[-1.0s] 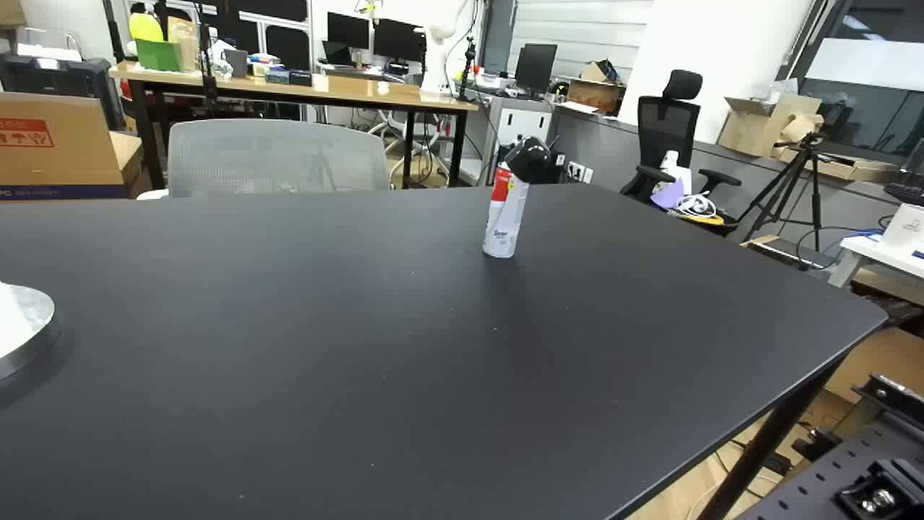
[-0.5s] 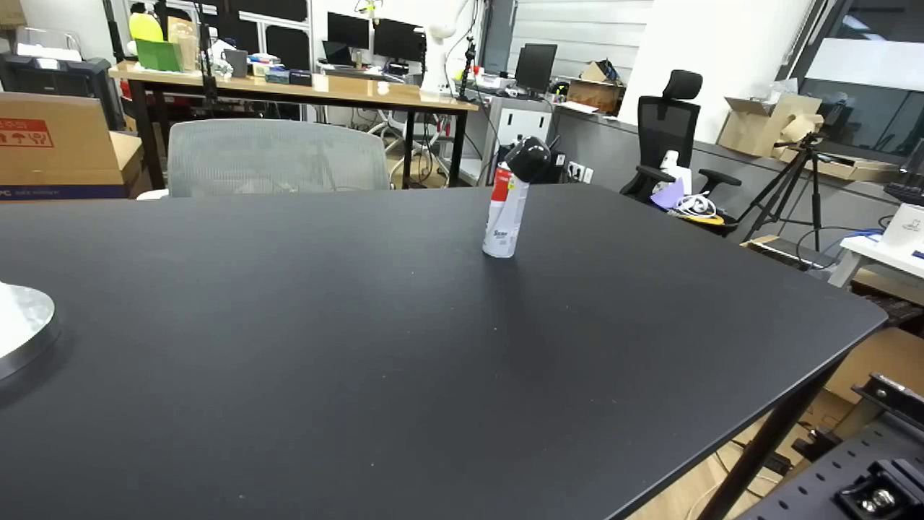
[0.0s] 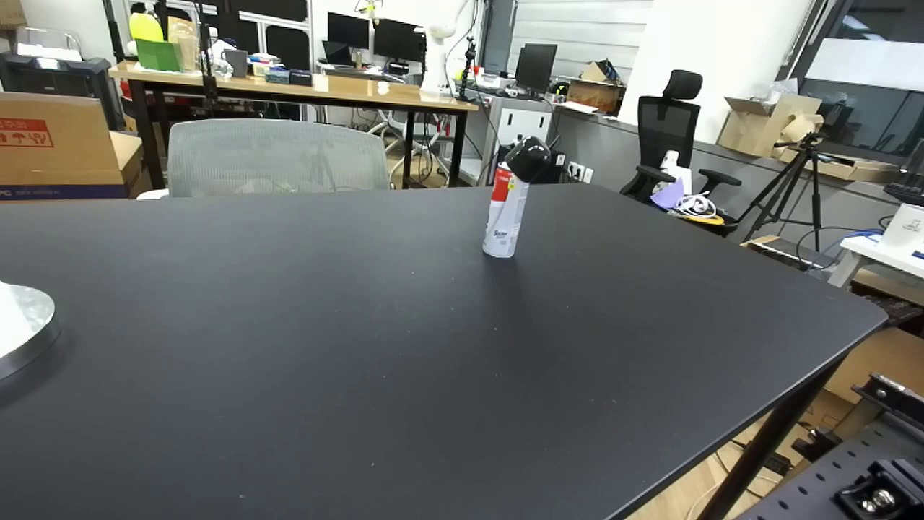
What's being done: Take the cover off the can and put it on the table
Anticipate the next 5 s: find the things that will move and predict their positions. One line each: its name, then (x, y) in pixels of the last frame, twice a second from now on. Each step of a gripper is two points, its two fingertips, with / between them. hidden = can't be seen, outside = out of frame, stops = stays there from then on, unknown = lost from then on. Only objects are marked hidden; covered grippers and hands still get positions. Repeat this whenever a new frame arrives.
gripper: outside outside outside (580, 2)/outside (573, 33)/(523, 22) (575, 75)/(523, 65) (574, 76)/(522, 65) (568, 104)/(519, 98) (554, 127)/(509, 124) (549, 138)/(505, 136) (555, 142)/(512, 140)

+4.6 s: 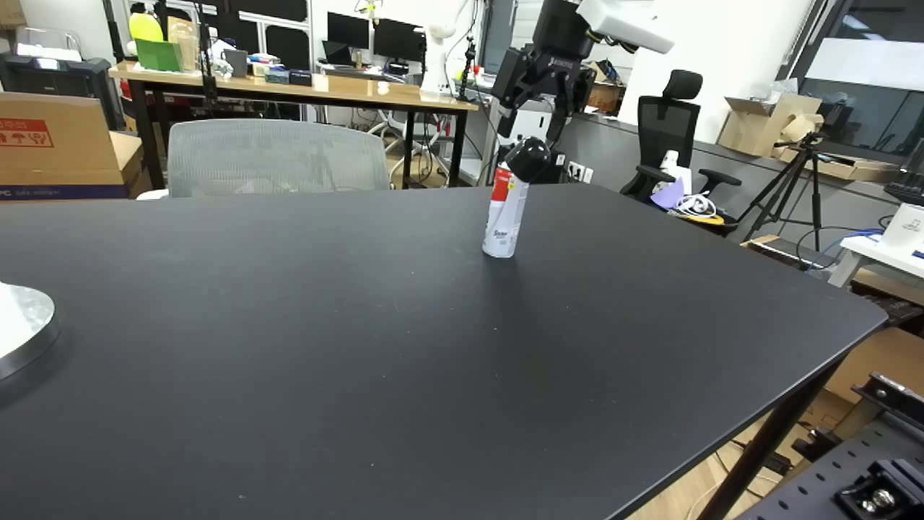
black plastic cap: (528, 159) (525, 154) (522, 149) (521, 142) (529, 129) (527, 131) (518, 174) (518, 219) (520, 239) (509, 253) (487, 282)
gripper: (550, 139)/(506, 135) (554, 145)/(513, 143) (541, 153)/(515, 152) (538, 136)/(512, 132) (555, 107)/(528, 104) (543, 123)/(515, 124) (533, 163)/(504, 171) (535, 211)/(503, 222) (536, 224)/(504, 235) (530, 238)/(499, 250) (501, 260)/(468, 276)

